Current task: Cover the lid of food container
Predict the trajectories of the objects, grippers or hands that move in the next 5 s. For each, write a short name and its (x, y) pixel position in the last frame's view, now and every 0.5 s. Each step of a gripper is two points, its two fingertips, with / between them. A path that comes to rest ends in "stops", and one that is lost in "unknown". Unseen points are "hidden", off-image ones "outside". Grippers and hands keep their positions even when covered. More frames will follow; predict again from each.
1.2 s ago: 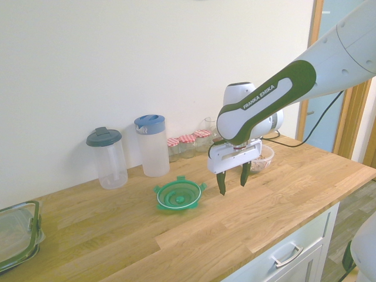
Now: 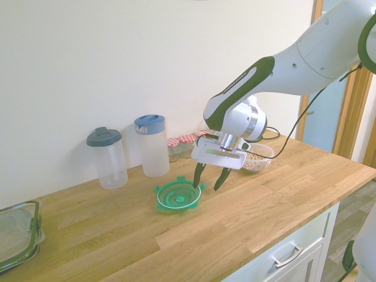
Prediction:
green round plastic lid: (179, 195) (179, 195) (177, 196) (174, 197) (173, 197) (181, 186) (199, 164) (218, 142) (234, 123) (248, 110) (259, 114)
robot gripper: (195, 189)/(215, 190) (188, 192)/(208, 196) (173, 191)/(196, 196) (172, 192)/(192, 197) (177, 195)/(190, 197) (189, 185)/(196, 186) (206, 160)/(212, 160) (224, 135)/(228, 133) (237, 114)/(240, 112) (246, 102)/(248, 99) (254, 108)/(256, 106)

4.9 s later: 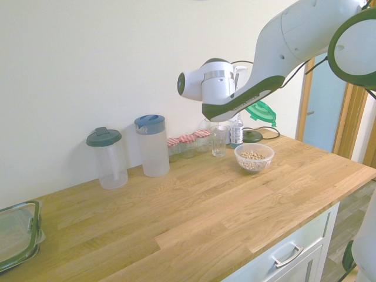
green round plastic lid: (257, 110) (263, 126) (261, 134) (258, 136) (257, 141) (256, 140) (254, 140) (254, 143) (253, 146) (252, 149) (252, 152)
robot gripper: (253, 103)/(254, 100) (258, 122)/(259, 119) (254, 131)/(256, 128) (251, 134)/(253, 131) (249, 139)/(251, 136) (248, 139)/(250, 136) (246, 140)/(248, 136) (245, 144)/(247, 139) (244, 148)/(246, 142) (241, 155)/(246, 140) (230, 155)/(242, 137)

